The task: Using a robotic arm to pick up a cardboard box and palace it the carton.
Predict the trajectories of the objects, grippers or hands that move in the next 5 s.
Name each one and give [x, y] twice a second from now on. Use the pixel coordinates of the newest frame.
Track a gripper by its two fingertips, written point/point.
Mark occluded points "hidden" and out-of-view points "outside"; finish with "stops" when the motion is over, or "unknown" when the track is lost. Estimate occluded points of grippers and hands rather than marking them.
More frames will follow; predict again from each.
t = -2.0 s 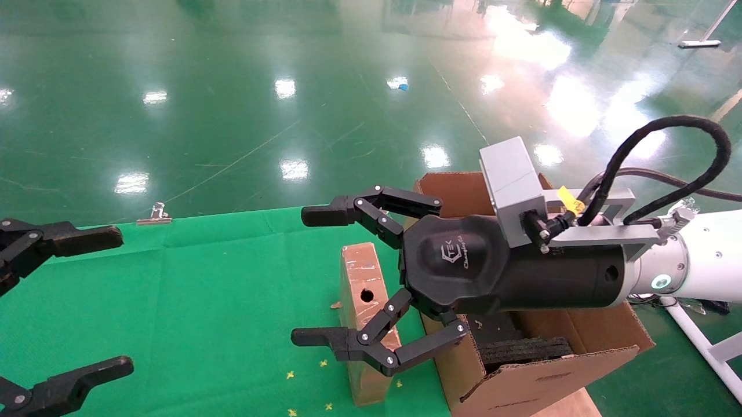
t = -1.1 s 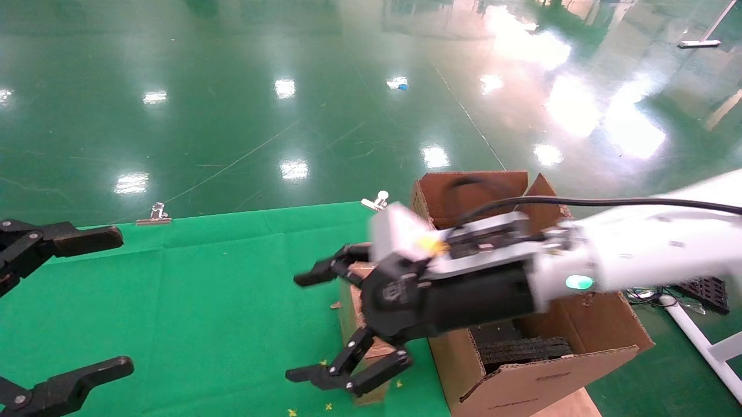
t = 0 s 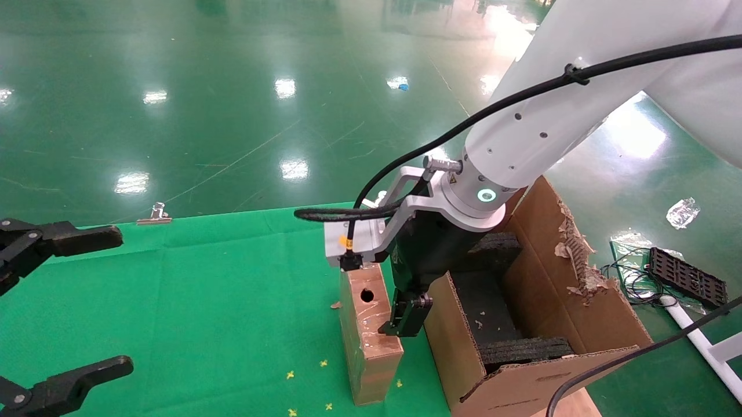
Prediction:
small taped cardboard box: [369, 323] [369, 323] [371, 323] [373, 323] [379, 302] [396, 197] [498, 126] [557, 209] [565, 263] [560, 276] [554, 281]
robot's left gripper: outside/[26, 293] outside/[26, 293] outside/[26, 293] outside/[27, 293] [43, 407]/[38, 300] [60, 375]/[56, 318] [64, 353]/[63, 335] [65, 347]/[64, 340] [64, 356]/[62, 332] [55, 386]/[51, 311] [38, 415]/[33, 297]
robot's right gripper: [380, 328]/[378, 274] [359, 317]/[390, 286] [347, 326]/[381, 299] [355, 334]/[387, 307] [369, 337]/[390, 316] [385, 255]/[393, 247] [496, 138]/[503, 135] [561, 214]/[569, 213] [572, 263]/[580, 262] [570, 287]/[579, 286] [554, 298]/[561, 297]

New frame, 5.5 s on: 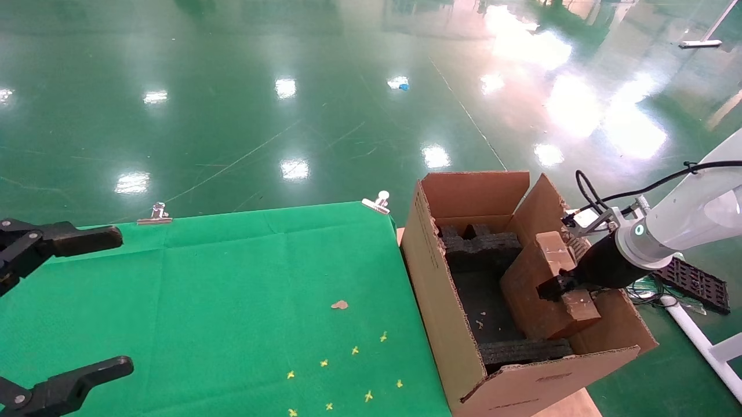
small taped cardboard box: [547, 287] [542, 292] [518, 308] stops
robot's right gripper: [554, 299]/[562, 298] [550, 299]/[565, 297] [537, 253]/[566, 246] [529, 173]/[563, 160] [454, 191]/[481, 174] [375, 228]/[395, 202] [326, 260]/[341, 216] [308, 308]/[316, 232] [310, 350]/[312, 249] [310, 342]/[313, 245] [309, 339]/[313, 244]

